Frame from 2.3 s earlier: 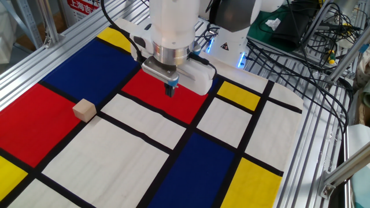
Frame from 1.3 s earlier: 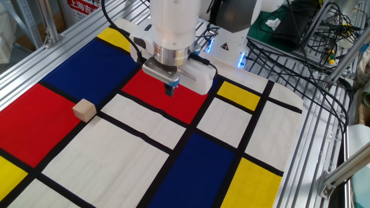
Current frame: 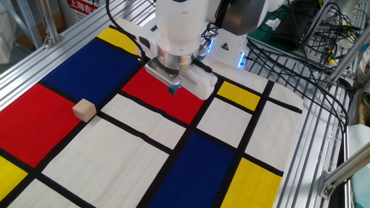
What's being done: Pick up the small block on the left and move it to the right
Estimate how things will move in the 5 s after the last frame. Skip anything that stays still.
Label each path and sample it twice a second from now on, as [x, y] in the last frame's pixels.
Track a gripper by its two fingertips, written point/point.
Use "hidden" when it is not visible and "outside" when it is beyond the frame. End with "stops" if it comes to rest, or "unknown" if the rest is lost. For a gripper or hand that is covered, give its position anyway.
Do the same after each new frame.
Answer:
gripper: [173, 92]/[173, 92] [174, 94]/[174, 94] [173, 94]/[173, 94] [175, 95]/[175, 95] [167, 97]/[167, 97] [143, 96]/[143, 96] [126, 94]/[126, 94] [104, 94]/[104, 94] [96, 95]/[96, 95] [87, 88]/[87, 88] [83, 88]/[83, 88]

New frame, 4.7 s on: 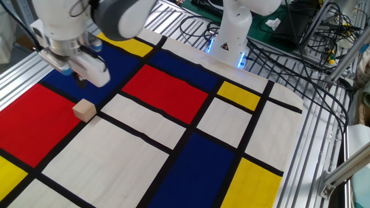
gripper: [84, 87]/[84, 87] [83, 89]/[83, 89] [84, 93]/[84, 94] [84, 93]/[84, 94] [84, 93]/[84, 94] [75, 89]/[95, 103] [79, 90]/[97, 103] [76, 87]/[96, 103] [73, 93]/[92, 107] [74, 97]/[94, 110] [75, 100]/[95, 111]

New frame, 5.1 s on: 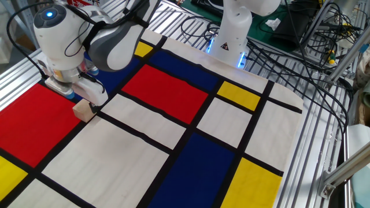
gripper: [75, 100]/[95, 111] [71, 101]/[91, 112] [72, 104]/[92, 115] [76, 105]/[96, 116] stops

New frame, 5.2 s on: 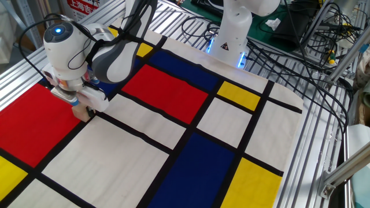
small wooden cube: [83, 110] [84, 110] [86, 109] [89, 109] [94, 111] stops
gripper: [77, 107]/[96, 118] [81, 109]/[92, 116] [83, 107]/[94, 113] [85, 107]/[96, 113] [93, 109]/[104, 115] [94, 111]/[105, 117] [92, 110]/[103, 117] stops

